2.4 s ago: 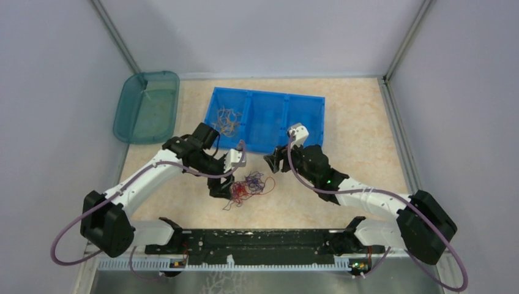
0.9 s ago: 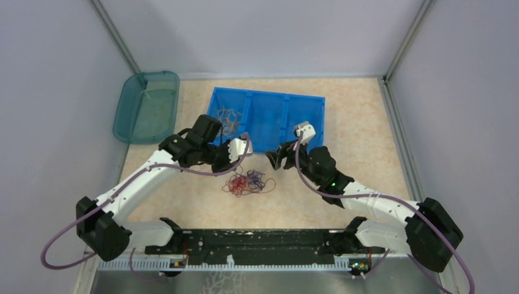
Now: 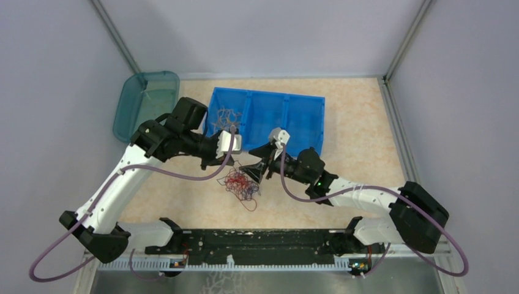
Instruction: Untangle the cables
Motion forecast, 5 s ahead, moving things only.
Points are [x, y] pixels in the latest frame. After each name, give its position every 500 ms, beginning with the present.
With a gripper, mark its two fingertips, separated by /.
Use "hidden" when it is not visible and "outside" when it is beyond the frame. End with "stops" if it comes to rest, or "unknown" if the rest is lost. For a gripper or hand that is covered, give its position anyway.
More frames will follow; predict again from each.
red cable bundle: [239, 184] [241, 181] [242, 178] [256, 178] [251, 188] [251, 193] stops
purple cable: [246, 184] [246, 181] [246, 177] [250, 161] [233, 113] [221, 90] [260, 123] [270, 110] [270, 113] [271, 116] [269, 124]
purple cable: [248, 187] [248, 186] [247, 185] [264, 187] [261, 208] [262, 214] stops
purple cable: [248, 187] [248, 187] [248, 187] [264, 188] [261, 210] [262, 214] stops
robot's left gripper: [234, 164]/[234, 164] [236, 161]/[236, 161] [240, 155]/[240, 155] [242, 126]/[242, 126] [215, 72]/[215, 72] [211, 65]/[211, 65] [250, 99]/[250, 99] [265, 90]/[265, 90] [261, 84]/[261, 84] [255, 76]/[255, 76] [259, 87]/[259, 87]
robot's right gripper: [239, 166]/[248, 152] [233, 158]/[242, 145] [227, 159]/[235, 148] [238, 167]/[246, 159] [240, 169]/[248, 162] [242, 166]/[252, 157] [274, 138]/[290, 135] [295, 134]/[312, 134] [302, 134]/[319, 136] stops

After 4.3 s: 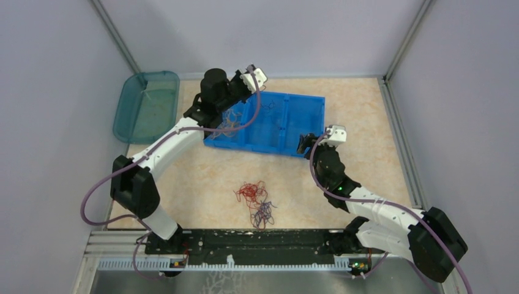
purple cable: [272, 114] [270, 121] [268, 129] stops
purple cable: [262, 214] [262, 214] [262, 214] [262, 214] [262, 214] [262, 214] [262, 214] [261, 214] [261, 209] [260, 192] [254, 190]
purple cable: [262, 214] [262, 214] [262, 214] [262, 214] [262, 214] [262, 214] [262, 214] [261, 214] [261, 209] [260, 193] [255, 192]
robot's left gripper: [257, 78]/[257, 78] [256, 80]/[256, 80] [260, 84]/[268, 101] [247, 124]/[248, 146] [232, 167]/[230, 188] [244, 180]/[239, 198] [248, 182]/[245, 192] [243, 186]/[241, 194] [235, 182]/[234, 186] [223, 166]/[221, 184] [232, 156]/[230, 175]
robot's right gripper: [302, 134]/[319, 136] [301, 134]/[317, 137] [300, 135]/[316, 137] [276, 151]/[289, 147] [255, 169]/[265, 161] [266, 186]/[275, 179] [269, 208]/[276, 203] [263, 208]/[267, 206] [266, 200]/[267, 200] [265, 178]/[265, 178] [256, 179]/[256, 179]

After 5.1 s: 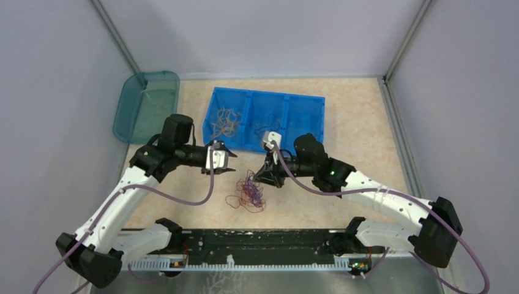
red cable bundle: [246, 197] [242, 195] [242, 195] [246, 193] [253, 186] [255, 189] [247, 200] stops
purple cable: [252, 191] [248, 188] [247, 185] [249, 180] [251, 168] [246, 170] [231, 136] [236, 111] [263, 128] [269, 117] [270, 124]
purple cable: [253, 192] [248, 190] [248, 188] [251, 183] [252, 173] [246, 180] [233, 194] stops
robot's left gripper: [237, 158]/[236, 170] [246, 165]/[245, 171] [245, 166]/[245, 166] [245, 159]/[245, 159] [244, 154]/[244, 154] [247, 141]/[247, 141] [232, 93]/[232, 93] [228, 76]/[228, 76] [252, 95]/[252, 95] [267, 85]/[267, 85] [269, 89]/[269, 89]
robot's right gripper: [253, 178]/[253, 178] [246, 175]/[246, 175] [244, 176]/[245, 170] [244, 163]/[251, 150] [242, 151]/[251, 142] [235, 157]/[245, 148] [240, 170]/[248, 163] [242, 167]/[252, 160] [278, 139]/[292, 137] [297, 140]/[311, 140] [300, 138]/[314, 139]

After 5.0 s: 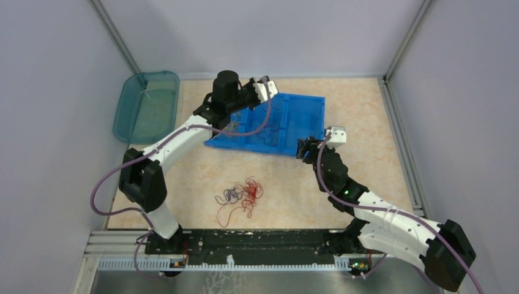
purple cable: [230, 195] [230, 195] [230, 195] [231, 195] [233, 195] [234, 192] [240, 181] [242, 175] [247, 164] [253, 152] [256, 138]
robot's left gripper: [269, 88]/[270, 90] [247, 94]/[253, 117] [229, 179]/[223, 197] [230, 191]/[222, 200] [232, 192]/[227, 197] [230, 188]/[230, 188] [238, 171]/[238, 171] [244, 163]/[244, 163] [247, 156]/[247, 156] [243, 130]/[243, 130] [242, 120]/[242, 120]
robot's right gripper: [300, 138]/[314, 139] [290, 142]/[303, 141] [279, 150]/[290, 146] [278, 149]/[287, 146] [278, 147]/[286, 145] [274, 147]/[283, 143] [247, 166]/[255, 152] [235, 166]/[241, 153] [230, 164]/[235, 154] [238, 173]/[243, 165] [242, 171]/[249, 163]

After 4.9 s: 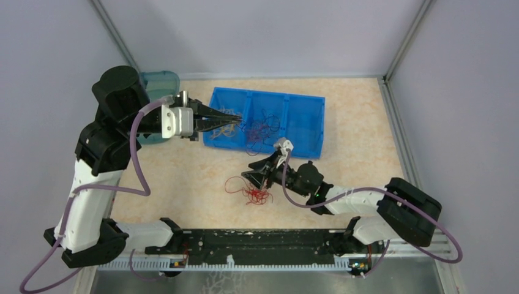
purple cable: [256, 136] [255, 149] [255, 153] [252, 157] [248, 152] [257, 172] [264, 182] [268, 172] [261, 144] [266, 132] [266, 132]
robot's left gripper: [242, 120]/[242, 120] [245, 132]/[245, 132] [245, 134]/[245, 134] [245, 137]/[245, 137] [245, 139]/[245, 139] [247, 137]/[247, 137] [245, 133]/[245, 133] [248, 134]/[248, 134] [264, 117]/[264, 117] [267, 104]/[267, 104] [266, 82]/[273, 104]
robot's right gripper: [242, 172]/[248, 165] [249, 155]/[257, 141] [262, 156]/[273, 141] [254, 145]/[265, 130] [244, 137]/[255, 123] [247, 142]/[257, 133] [251, 147]/[260, 139] [262, 146]/[273, 136] [285, 143]/[300, 139] [293, 143]/[309, 141] [290, 144]/[306, 141]

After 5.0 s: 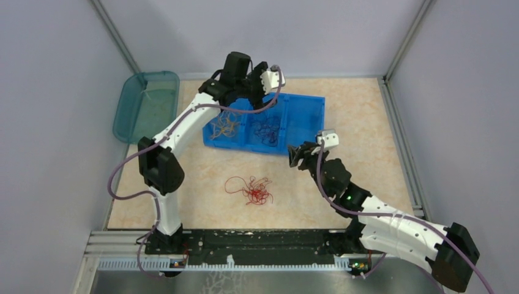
red cable bundle: [254, 191] [254, 191] [254, 191] [254, 191] [254, 191] [254, 191] [254, 191] [256, 188] [253, 176] [258, 173] [253, 170]
robot's left gripper: [266, 82]/[272, 105] [234, 157]/[233, 176] [232, 179]/[231, 193] [233, 183]/[233, 191] [240, 177]/[240, 179] [234, 178]/[236, 186] [232, 184]/[232, 187] [240, 171]/[240, 171] [249, 160]/[249, 160] [249, 155]/[249, 155] [252, 138]/[252, 138]
robot's right gripper: [289, 144]/[304, 141] [270, 163]/[282, 155] [271, 162]/[283, 154] [272, 161]/[284, 154] [272, 161]/[284, 154] [273, 160]/[285, 153] [273, 160]/[285, 153] [268, 160]/[280, 151] [250, 165]/[262, 153] [249, 151]/[262, 142] [249, 158]/[258, 153]

